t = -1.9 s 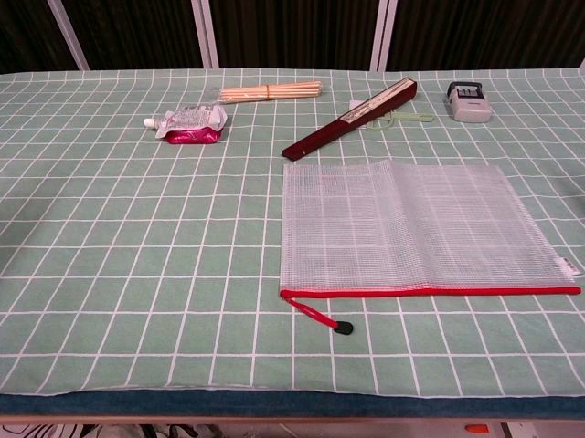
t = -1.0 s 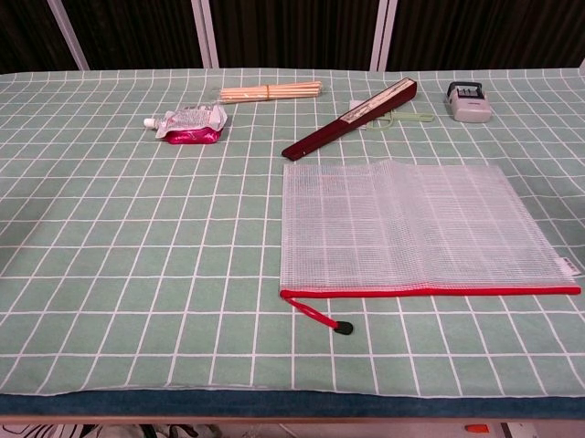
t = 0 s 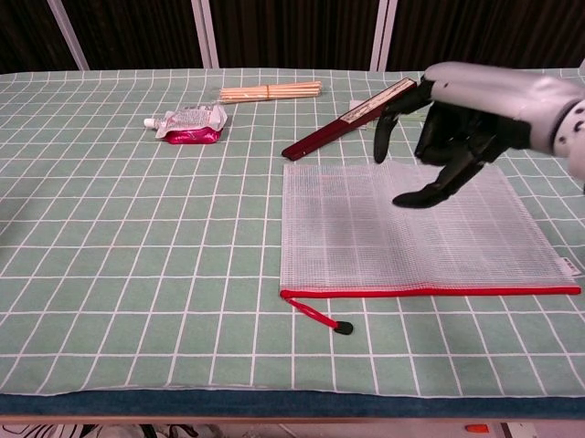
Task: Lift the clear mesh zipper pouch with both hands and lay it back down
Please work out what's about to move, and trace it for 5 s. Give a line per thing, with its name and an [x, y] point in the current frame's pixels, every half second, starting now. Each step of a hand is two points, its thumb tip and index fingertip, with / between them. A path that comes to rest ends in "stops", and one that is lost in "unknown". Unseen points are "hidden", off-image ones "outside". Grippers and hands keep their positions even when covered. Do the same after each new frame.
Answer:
clear mesh pouch with red zipper: [413, 229] [413, 229] [413, 229] [413, 229] [413, 229] [413, 229] [414, 229] [415, 229] [417, 224] [429, 205] [427, 203]
right robot hand: [395, 201]/[378, 162] [331, 288]/[324, 259] [328, 317]/[324, 292] [330, 328]/[327, 304] [329, 333]/[329, 312] [327, 325]/[329, 311] [333, 323]/[335, 312] [331, 294]/[334, 285] [324, 213]/[326, 203] [308, 133]/[309, 125] [301, 120]/[303, 112]

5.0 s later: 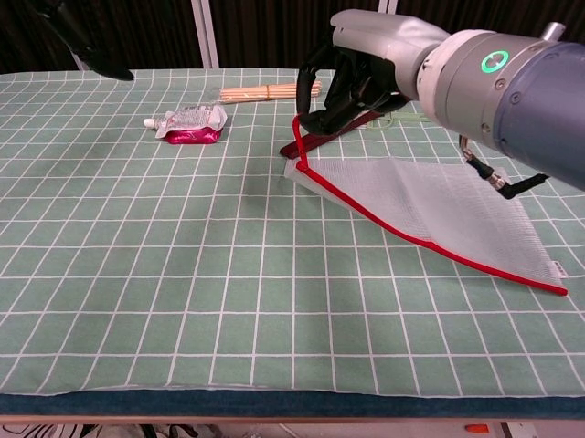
clear mesh pouch with red zipper: [427, 203] [422, 201] [420, 200] [420, 199] [422, 199] [421, 197] [413, 185] [400, 168] [372, 137] [327, 93] [319, 79]
left robot hand: [132, 77]/[151, 7] [201, 122]/[223, 80] [256, 158]/[278, 134] [283, 167]/[300, 149] [293, 159]/[303, 146] [295, 148]/[303, 139] [297, 111]/[303, 102] [298, 62]/[303, 51] [288, 22]/[295, 14] outside outside
right robot hand: [301, 120]/[303, 112] [292, 116]/[294, 109] [287, 112]/[290, 105] [292, 105]/[295, 98] [298, 101]/[301, 94] [302, 104]/[305, 96] [320, 105]/[323, 97] [344, 109]/[346, 100] [373, 113]/[376, 104] [420, 99]/[424, 90] [483, 70]/[487, 62]

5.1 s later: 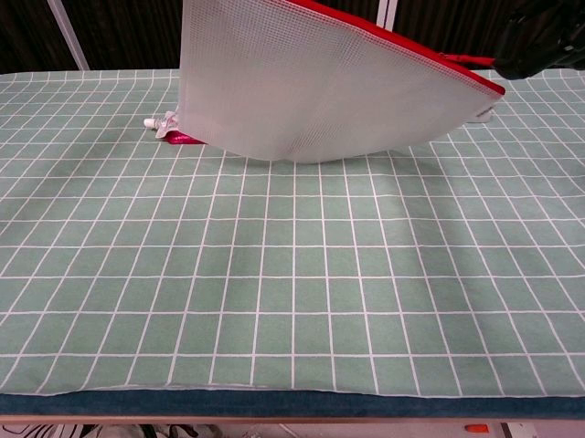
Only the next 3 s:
clear mesh pouch with red zipper: [320, 78] [320, 71] [321, 67] [333, 81] [356, 168] [367, 253] [367, 253]
left robot hand: outside outside outside outside [150, 45]/[166, 0] [122, 67]/[137, 0] outside
right robot hand: [495, 65]/[500, 56] [536, 44]/[540, 35] [559, 36]/[563, 27] [573, 39]/[578, 30] [580, 55]/[583, 45] outside outside

